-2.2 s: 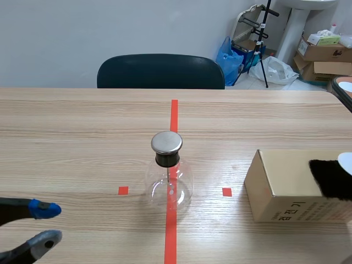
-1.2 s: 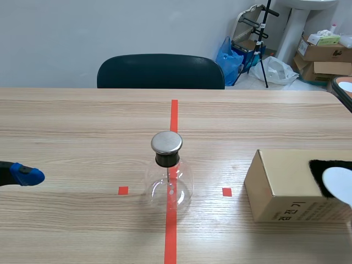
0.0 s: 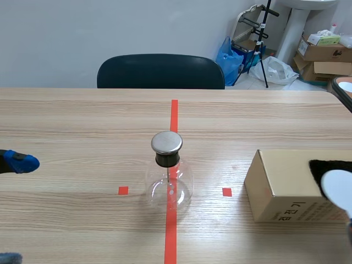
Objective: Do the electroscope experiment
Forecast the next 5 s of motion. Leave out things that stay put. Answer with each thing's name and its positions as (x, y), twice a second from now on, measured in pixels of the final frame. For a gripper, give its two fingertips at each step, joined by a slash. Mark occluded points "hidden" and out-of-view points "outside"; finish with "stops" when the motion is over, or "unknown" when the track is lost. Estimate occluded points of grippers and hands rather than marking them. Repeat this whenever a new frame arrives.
white round paddle: (340, 193) (343, 190) (345, 188) (347, 189) hidden hidden (331, 195) (333, 195) (336, 194) (338, 193) (343, 190)
robot's left gripper: (37, 164)/(20, 243) (36, 161)/(21, 236) stops
robot's right gripper: outside outside outside (351, 230)/outside outside outside (348, 233)/(349, 232) (347, 233)/(348, 232) outside outside outside

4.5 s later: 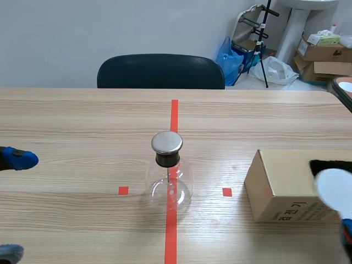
white round paddle: (338, 193) (343, 190) (347, 186) (347, 177) (336, 149) (307, 136) (282, 124) (257, 113) (236, 114) (227, 120) (226, 124)
robot's left gripper: (36, 161)/(21, 236) (36, 161)/(21, 236) (36, 161)/(21, 236) (36, 161)/(21, 236) (36, 161)/(21, 236) (73, 216)/(73, 216) (115, 193)/(115, 193) (136, 188)/(136, 188) stops
robot's right gripper: outside outside outside outside (351, 177)/(351, 176) (310, 164)/(311, 164) (288, 128)/(288, 128) (252, 121)/(253, 121) (232, 141)/(232, 140) (224, 144)/(224, 143) (223, 149)/(223, 148)

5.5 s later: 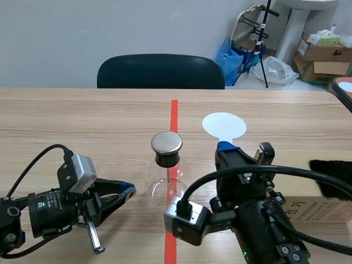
white round paddle: (224, 128) (224, 128) (224, 128) (224, 128) (224, 128) (224, 128) (224, 128) (212, 130) (184, 136) (165, 142) (166, 142)
robot's right gripper: (222, 152)/(222, 151) (222, 152)/(222, 151) (222, 152)/(222, 151) (222, 152)/(222, 151) (222, 152)/(222, 151) (222, 152)/(222, 151) (222, 152)/(222, 151) (214, 153)/(214, 153) (181, 164)/(181, 163) (170, 169)/(170, 169) (170, 169)/(170, 169)

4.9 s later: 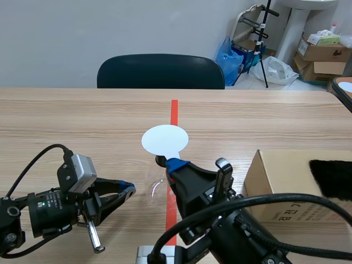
white round paddle: (166, 142) (167, 141) (201, 131) (243, 129) (242, 130) (213, 135) (183, 139) (171, 141) (171, 141) (176, 139) (196, 135)
robot's right gripper: (170, 169)/(170, 169) (171, 169)/(171, 168) (202, 156)/(202, 156) (243, 151)/(243, 150) (254, 146)/(255, 145) (230, 153)/(230, 152) (183, 165)/(183, 164) (175, 169)/(175, 168) (175, 169)/(175, 168) (175, 169)/(175, 168) (198, 159)/(198, 159)

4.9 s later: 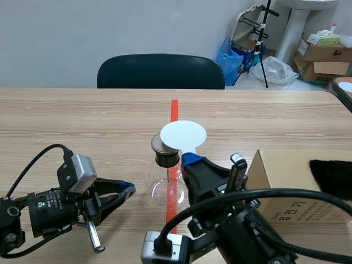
white round paddle: (184, 137) (246, 129) (257, 129) stops
robot's right gripper: (187, 163)/(187, 162) (240, 153)/(240, 152) (250, 153)/(250, 152) stops

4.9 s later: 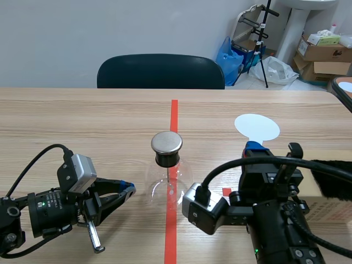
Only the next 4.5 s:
white round paddle: (257, 129) (254, 129) (207, 132) (185, 137) (172, 141) stops
robot's right gripper: (250, 153)/(250, 152) (246, 153)/(247, 152) (205, 157)/(205, 157) (175, 168)/(175, 168) stops

